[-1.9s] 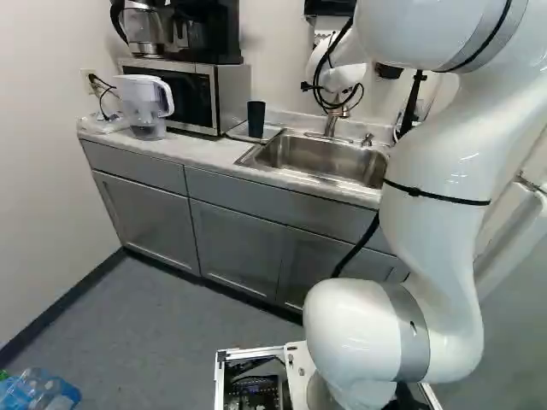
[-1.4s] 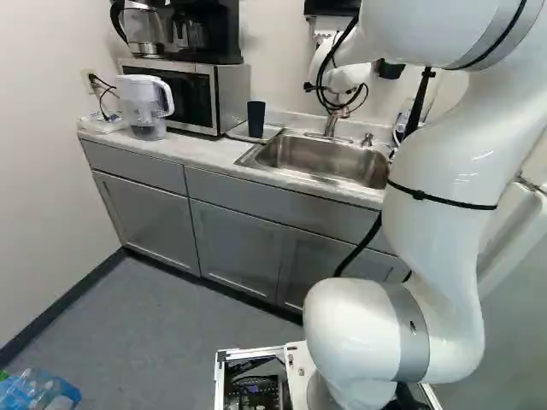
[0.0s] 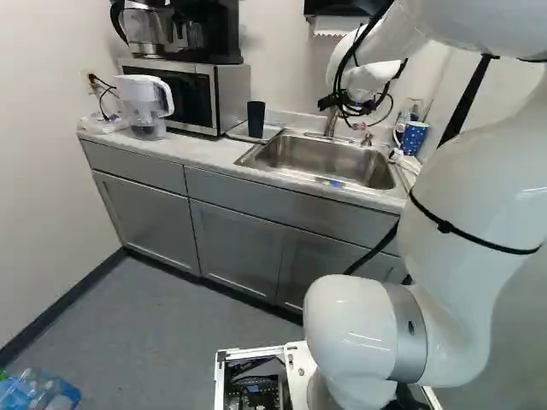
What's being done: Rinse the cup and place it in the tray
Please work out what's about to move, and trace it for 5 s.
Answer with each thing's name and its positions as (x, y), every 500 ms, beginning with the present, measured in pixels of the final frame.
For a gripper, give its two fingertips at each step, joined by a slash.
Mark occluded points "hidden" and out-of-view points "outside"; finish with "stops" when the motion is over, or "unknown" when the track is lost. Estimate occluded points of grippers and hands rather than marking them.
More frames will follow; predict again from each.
black gripper with red fingertips: (321, 109)/(362, 115) (321, 122)/(362, 128) (321, 135)/(362, 140) (321, 148)/(362, 153) stops

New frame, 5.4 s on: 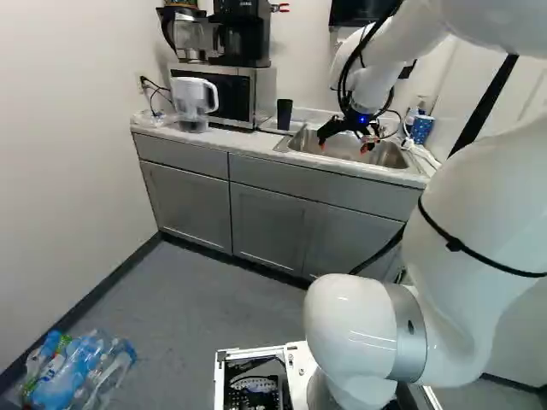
black gripper with red fingertips: (322, 149)/(362, 154) (322, 150)/(362, 155) (322, 150)/(362, 154) (321, 149)/(362, 154) (321, 150)/(362, 154) (321, 151)/(361, 154) (317, 153)/(358, 156) (311, 157)/(354, 160) (303, 162)/(346, 166) (294, 171)/(337, 174) (287, 178)/(332, 181)

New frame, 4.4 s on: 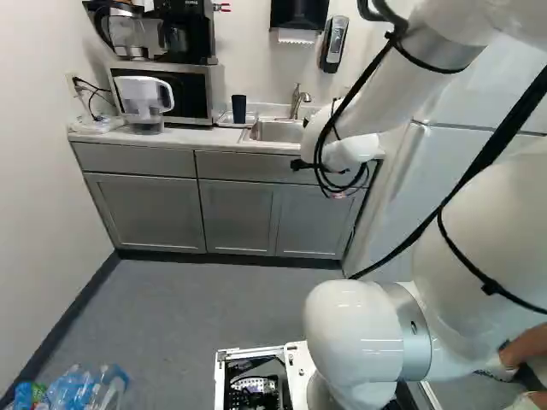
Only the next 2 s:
black gripper with red fingertips: (295, 169)/(338, 173) (289, 176)/(333, 180) (283, 183)/(328, 186) (281, 186)/(325, 189) (280, 187)/(324, 191)

